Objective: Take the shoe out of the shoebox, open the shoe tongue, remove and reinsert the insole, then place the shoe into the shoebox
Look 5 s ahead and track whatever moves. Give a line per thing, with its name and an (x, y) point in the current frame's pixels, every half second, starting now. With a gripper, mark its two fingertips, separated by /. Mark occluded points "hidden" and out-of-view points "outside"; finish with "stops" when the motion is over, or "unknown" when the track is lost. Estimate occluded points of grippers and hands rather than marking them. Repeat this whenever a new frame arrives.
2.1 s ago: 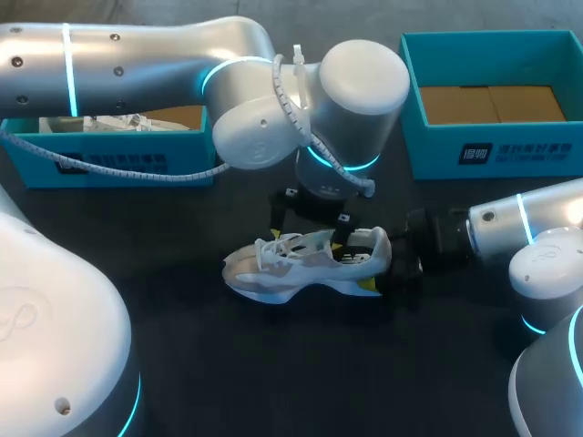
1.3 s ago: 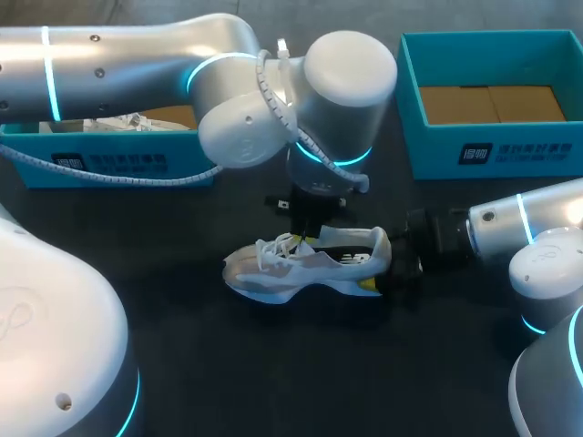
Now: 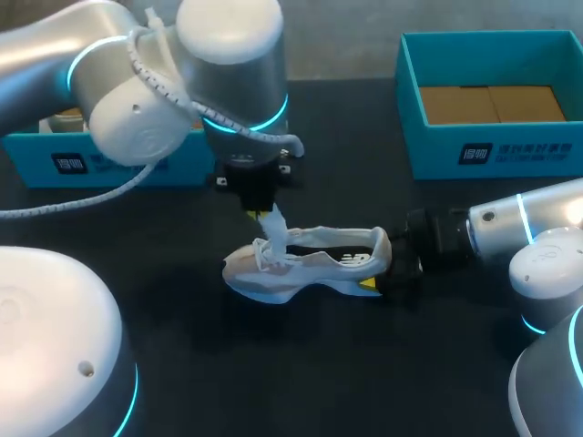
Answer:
robot's left gripper: (260, 212)/(262, 212) (241, 233)/(243, 233) (232, 254)/(234, 254) (228, 256)/(252, 258) (227, 233)/(276, 242) (241, 204)/(282, 227) (256, 187)/(277, 221) (282, 180)/(286, 208) (294, 194)/(294, 195) (294, 194)/(294, 194) (301, 202)/(301, 203)

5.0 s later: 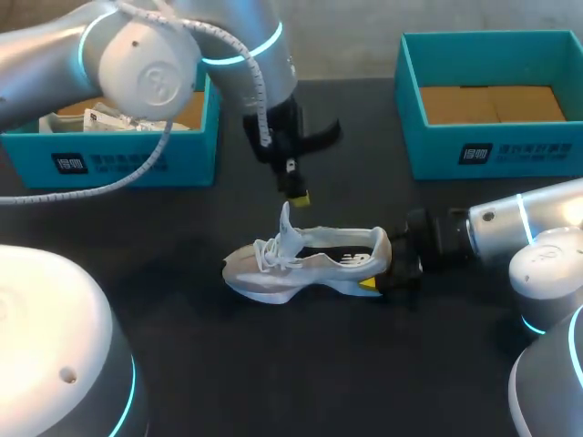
robot's left gripper: (301, 202)/(301, 203) (329, 216)/(329, 216) (338, 224)/(338, 225) (336, 234)/(336, 234) (343, 253)/(342, 254) (340, 268)/(340, 268) (338, 271)/(337, 278) (336, 267)/(333, 281) (333, 269)/(332, 271) stops

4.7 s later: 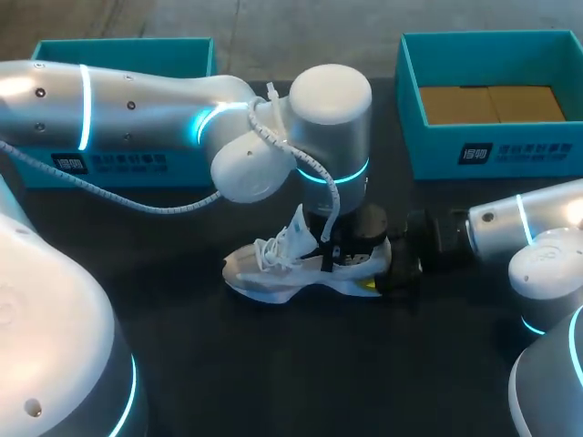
black and blue insole: (321, 259) (321, 258) (322, 256) (323, 253) (324, 250) (325, 249) (326, 248) (327, 246) stops
robot's left gripper: (332, 267)/(332, 269) (332, 263)/(331, 264) (328, 253)/(328, 254) (331, 244)/(331, 245) (336, 237)/(336, 238) (339, 233)/(338, 234) (343, 229)/(343, 231) (353, 226)/(353, 227) (357, 220)/(355, 235) (354, 209)/(350, 253) (342, 206)/(340, 251)

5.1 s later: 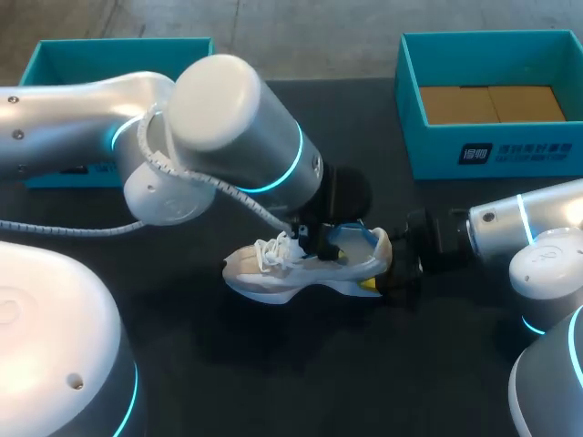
robot's left gripper: (341, 205)/(338, 251) (340, 205)/(337, 251) (342, 217)/(340, 240) (344, 231)/(344, 232) (340, 232)/(340, 232) (338, 211)/(338, 212) (331, 203)/(331, 204) (322, 199)/(322, 214) (326, 202)/(325, 227) (332, 214)/(333, 237) (339, 219)/(341, 240)

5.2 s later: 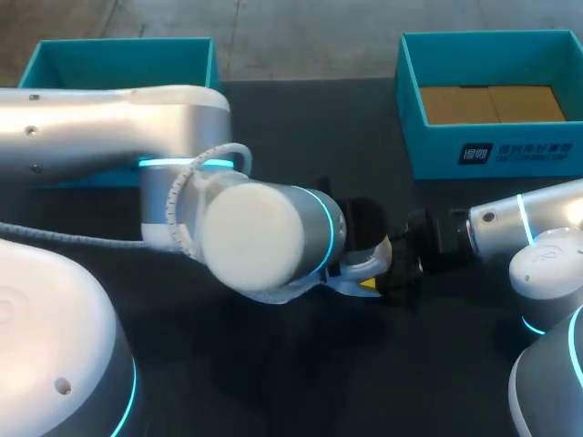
black and blue insole: hidden hidden hidden hidden hidden hidden hidden hidden (352, 198) (356, 192) (356, 186)
robot's left gripper: (343, 214)/(346, 235) (350, 214)/(352, 234) (349, 212)/(351, 231) (349, 212)/(350, 225) (350, 219)/(350, 222) (349, 207)/(349, 210) (356, 199)/(357, 202) (369, 180)/(370, 183) (380, 161)/(380, 164) (386, 159)/(386, 162) (387, 160)/(387, 163)

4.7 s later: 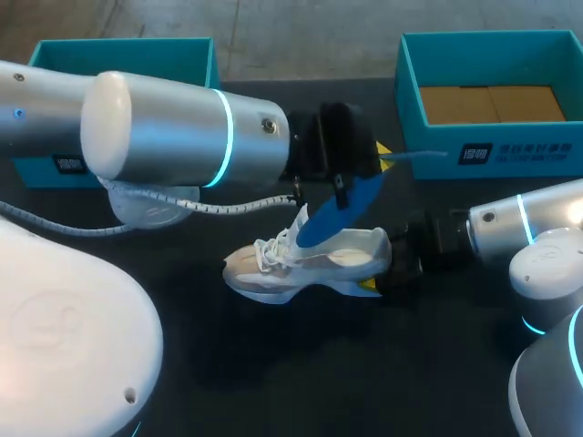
black and blue insole: (358, 190) (354, 183) (351, 170) (348, 137) (353, 125) (360, 120) (363, 115) (364, 112) (387, 93) (384, 97) (390, 89)
robot's left gripper: (389, 159)/(390, 162) (382, 152)/(382, 155) (380, 134)/(379, 137) (381, 117)/(381, 120) (385, 105)/(384, 108) (394, 119)/(393, 121) (396, 116)/(395, 118) (397, 116)/(396, 118) (418, 81)/(417, 84) (416, 70)/(416, 73) (416, 57)/(416, 59)

